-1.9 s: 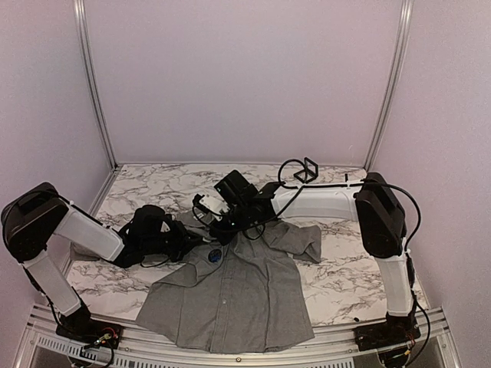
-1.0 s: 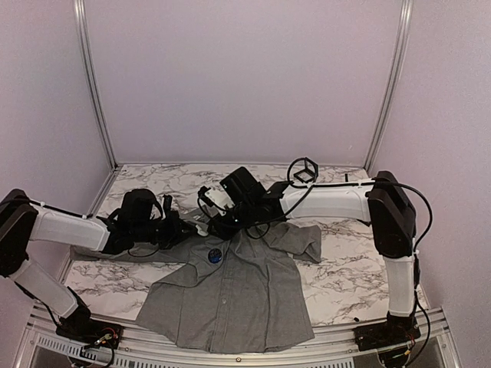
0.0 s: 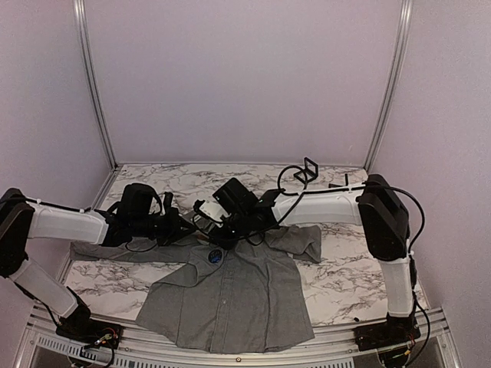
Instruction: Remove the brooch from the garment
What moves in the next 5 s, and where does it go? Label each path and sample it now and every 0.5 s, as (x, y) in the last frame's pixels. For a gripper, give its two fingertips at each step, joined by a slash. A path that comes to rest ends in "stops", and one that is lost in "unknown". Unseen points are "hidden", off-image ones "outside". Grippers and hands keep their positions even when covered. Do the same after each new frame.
round yellow-orange brooch with white back: (203, 240) (200, 233) (192, 222) (183, 218) (182, 220) (185, 217) (189, 210) (189, 208) stops
round dark blue brooch: (215, 256) (213, 255) (205, 252) (196, 252) (199, 254) (199, 251) (198, 247) stops
robot's left gripper: (195, 229)/(195, 228) (186, 224)/(188, 222) (175, 225)/(183, 220) (173, 224)/(184, 218) (174, 218)/(180, 214) (173, 216)/(183, 212) (180, 218)/(191, 213) (184, 215)/(192, 210) (184, 210)/(188, 208) (186, 203)/(186, 203) (185, 205)/(188, 203)
robot's right gripper: (211, 241)/(219, 232) (206, 233)/(206, 233) (191, 216)/(191, 216) (183, 217)/(183, 217) (186, 222)/(186, 222) (190, 215)/(190, 215) (194, 211)/(194, 211) (194, 208)/(194, 208) (194, 206)/(194, 206) (195, 207)/(195, 207) (196, 210)/(196, 210)

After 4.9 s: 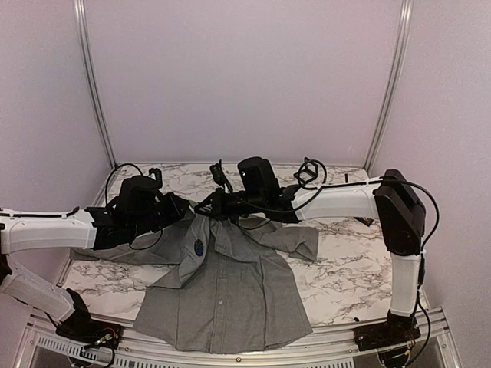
round yellow-orange brooch with white back: (191, 207) (193, 206) (192, 207) (191, 207) (190, 208) (191, 208) (192, 209) (190, 206) (184, 203) (198, 204) (238, 223)
grey button-up shirt: (219, 276) (219, 276) (219, 276) (219, 276) (219, 276) (219, 276) (219, 276) (219, 276) (219, 275) (221, 275) (229, 279)
round dark blue brooch: (199, 248) (197, 244) (197, 247) (197, 247) (196, 247) (197, 247) (199, 248) (197, 246) (193, 245) (201, 249) (231, 264)
robot's left gripper: (184, 205)/(188, 203) (187, 211)/(194, 206) (183, 212)/(188, 206) (183, 211)/(187, 205) (184, 212)/(188, 205) (185, 210)/(188, 205) (188, 209)/(188, 209) (186, 206)/(186, 205) (179, 201)/(179, 201) (193, 201)/(193, 201) (234, 224)/(234, 224)
robot's right gripper: (195, 210)/(195, 210) (197, 206)/(197, 206) (194, 209)/(194, 209) (193, 210)/(193, 210) (192, 210)/(192, 210) (193, 210)/(193, 210) (194, 213)/(194, 213) (200, 208)/(200, 208) (191, 209)/(196, 208) (204, 190)/(215, 188) (244, 181)/(255, 182)

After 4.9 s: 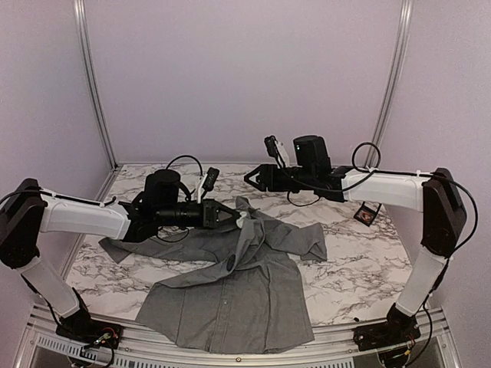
round yellow-orange brooch with white back: (241, 219) (220, 249) (216, 249) (216, 244) (216, 241) (210, 238) (206, 235) (205, 233) (205, 230) (208, 228) (210, 228)
round dark blue brooch: (230, 262) (236, 279) (235, 281) (233, 281) (229, 278) (224, 277) (221, 275) stops
robot's left gripper: (237, 216)/(238, 216) (216, 245)/(217, 245) (213, 245)/(213, 245) (214, 239)/(214, 239) (211, 238)/(214, 237) (202, 221)/(207, 219) (197, 229)/(203, 227) (201, 234)/(204, 233) (202, 231)/(202, 231) (205, 230)/(206, 230) (207, 227)/(208, 227)
robot's right gripper: (244, 179)/(255, 180) (215, 211)/(227, 207) (232, 240)/(243, 235) (227, 242)/(235, 238) (229, 238)/(229, 238) (217, 231)/(217, 231) (216, 225)/(216, 225) (215, 225)/(215, 225) (217, 223)/(217, 223) (220, 223)/(225, 221) (212, 228)/(226, 222)

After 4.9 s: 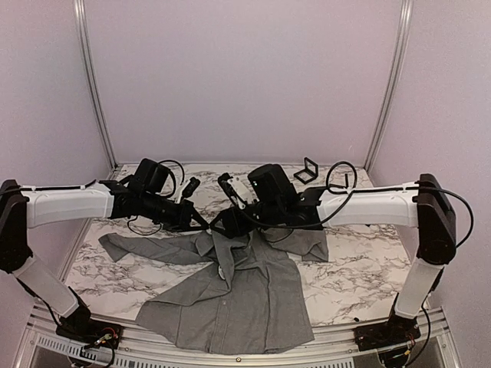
round yellow-orange brooch with white back: (209, 228) (216, 225) (222, 221) (223, 220) (223, 220) (222, 221) (222, 222) (219, 222) (217, 220) (216, 211) (215, 204)
round dark blue brooch: (222, 272) (224, 271) (225, 266) (225, 265) (225, 265) (226, 267) (227, 268) (227, 269) (227, 271) (231, 275) (233, 278)
robot's left gripper: (207, 227)/(207, 227) (213, 226)/(213, 226) (221, 220)/(221, 220) (221, 221)/(222, 221) (220, 222)/(220, 222) (219, 221)/(219, 221) (219, 222)/(219, 222) (217, 225)/(217, 225) (212, 221)/(212, 221) (207, 212)/(208, 212) (209, 205)/(210, 205)
robot's right gripper: (212, 226)/(226, 219) (221, 226)/(234, 226) (224, 217)/(233, 220) (224, 218)/(228, 220) (224, 219)/(225, 219) (224, 219)/(227, 220) (226, 219)/(230, 221) (231, 222)/(235, 223) (230, 223)/(230, 223) (231, 228)/(231, 228) (227, 219)/(237, 218)

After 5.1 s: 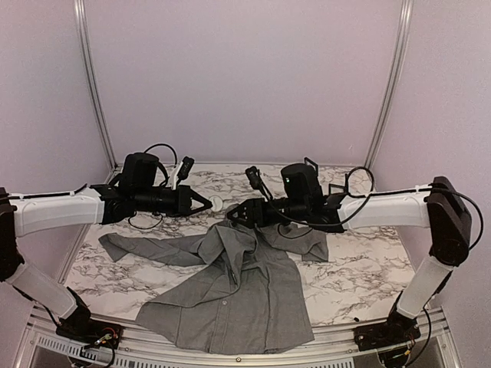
round yellow-orange brooch with white back: (216, 204) (220, 201) (229, 203) (233, 207) (234, 209) (234, 210) (235, 209) (236, 206) (237, 207) (236, 207) (227, 193)
robot's left gripper: (209, 205)/(210, 205) (214, 202)/(214, 202) (222, 204)/(222, 204) (226, 208)/(227, 208) (227, 210)/(228, 210) (228, 211)/(228, 211) (228, 211)/(228, 211) (229, 208)/(229, 208) (230, 208)/(230, 208) (229, 209)/(229, 209) (215, 184)/(215, 184)
robot's right gripper: (228, 216)/(238, 215) (239, 197)/(251, 196) (246, 190)/(255, 188) (240, 200)/(245, 197) (234, 205)/(236, 203) (232, 209)/(234, 207) (232, 208)/(233, 207) (232, 203)/(232, 202) (230, 203)/(231, 201) (235, 196)/(238, 194) (241, 178)/(245, 178)

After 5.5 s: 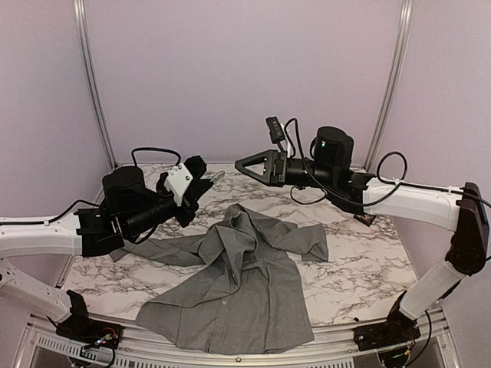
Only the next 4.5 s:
round yellow-orange brooch with white back: (217, 178) (223, 190) (228, 201) (228, 201) (226, 201) (228, 201) (229, 199) (230, 198) (231, 196) (255, 197)
robot's left gripper: (210, 182)/(211, 183) (214, 189)/(214, 190) (223, 204)/(223, 205) (224, 206)/(224, 207) (222, 206)/(222, 206) (222, 205)/(222, 205) (222, 203)/(222, 203) (222, 202)/(222, 205) (203, 180)/(217, 207) (164, 161)/(201, 181)
robot's right gripper: (235, 166)/(238, 168) (224, 173)/(227, 175) (225, 179)/(228, 181) (229, 186)/(233, 189) (229, 193)/(232, 196) (233, 194)/(237, 197) (231, 197)/(233, 200) (230, 195)/(230, 195) (235, 193)/(235, 193) (257, 194)/(257, 194)

